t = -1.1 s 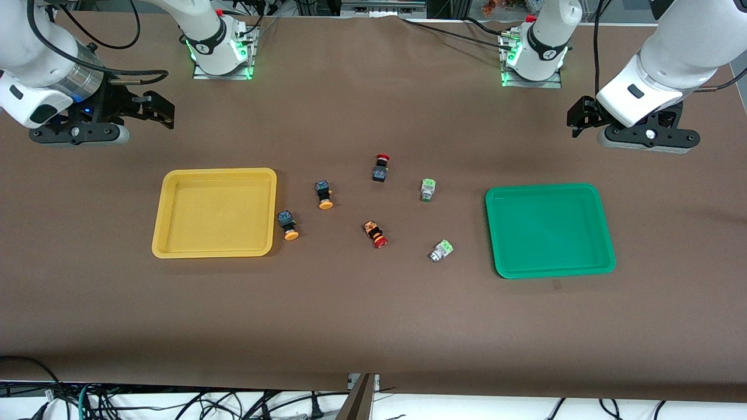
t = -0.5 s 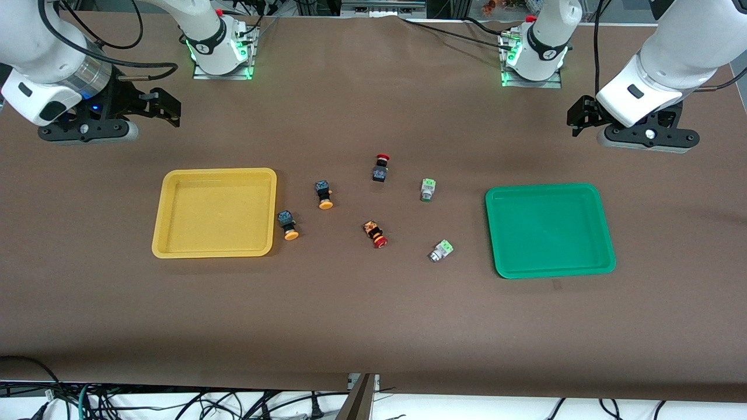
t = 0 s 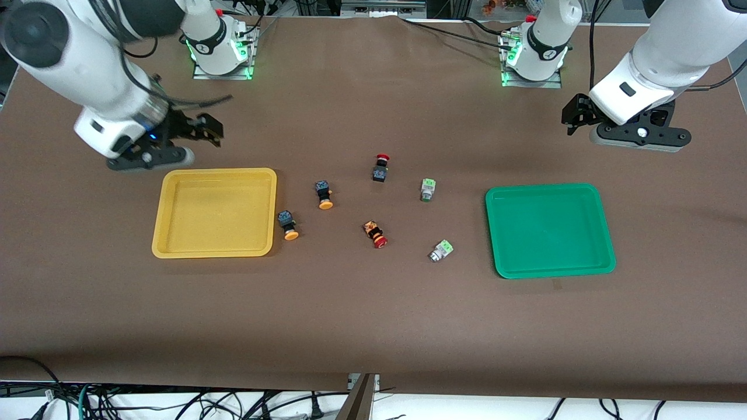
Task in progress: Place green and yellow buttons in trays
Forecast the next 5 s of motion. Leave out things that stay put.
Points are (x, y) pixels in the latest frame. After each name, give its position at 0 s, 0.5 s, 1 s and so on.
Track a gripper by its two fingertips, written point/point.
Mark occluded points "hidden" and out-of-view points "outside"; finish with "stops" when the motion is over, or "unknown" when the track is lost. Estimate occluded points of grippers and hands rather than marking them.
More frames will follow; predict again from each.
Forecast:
yellow button with black body: (288, 225) (288, 225) (288, 225) (288, 225) hidden hidden hidden (221, 222) stops
green and white button: (441, 251) (441, 251) (441, 251) (441, 251) hidden hidden hidden hidden hidden (526, 238) (526, 238)
robot's left gripper: (570, 131)/(618, 136) (569, 131)/(617, 136) (497, 172)/(533, 182) (445, 220)/(474, 237) (432, 241)/(455, 262) (436, 242)/(452, 257) (465, 231)/(476, 241) (531, 231)/(541, 241) (491, 209)/(516, 230) (411, 180)/(441, 187) (413, 179)/(442, 184)
robot's right gripper: (174, 149)/(216, 143) (237, 199)/(272, 193) (275, 221)/(306, 214) (276, 224)/(306, 217) (282, 222)/(302, 217) (271, 218)/(284, 214) (214, 223)/(228, 219) (216, 213)/(243, 206) (282, 194)/(309, 192) (304, 191)/(332, 192) (307, 191)/(329, 191)

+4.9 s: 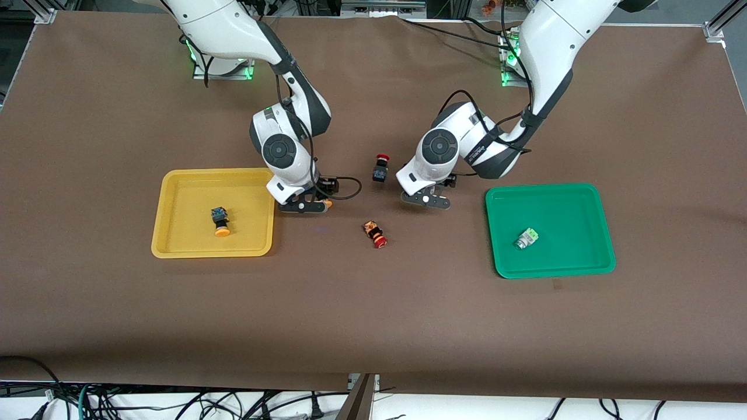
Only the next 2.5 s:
yellow button with black body: (324, 195) hidden hidden (250, 210) stops
robot's left gripper: (412, 178)/(441, 183) (419, 183)/(438, 187) (434, 189)/(448, 191) (517, 214)/(531, 220) (553, 218)/(566, 227) (553, 224)/(583, 245)
robot's right gripper: (306, 191)/(330, 192) (301, 193)/(317, 193) (245, 211)/(261, 208) (233, 210)/(262, 207) (221, 190)/(256, 187) (171, 144)/(210, 139)

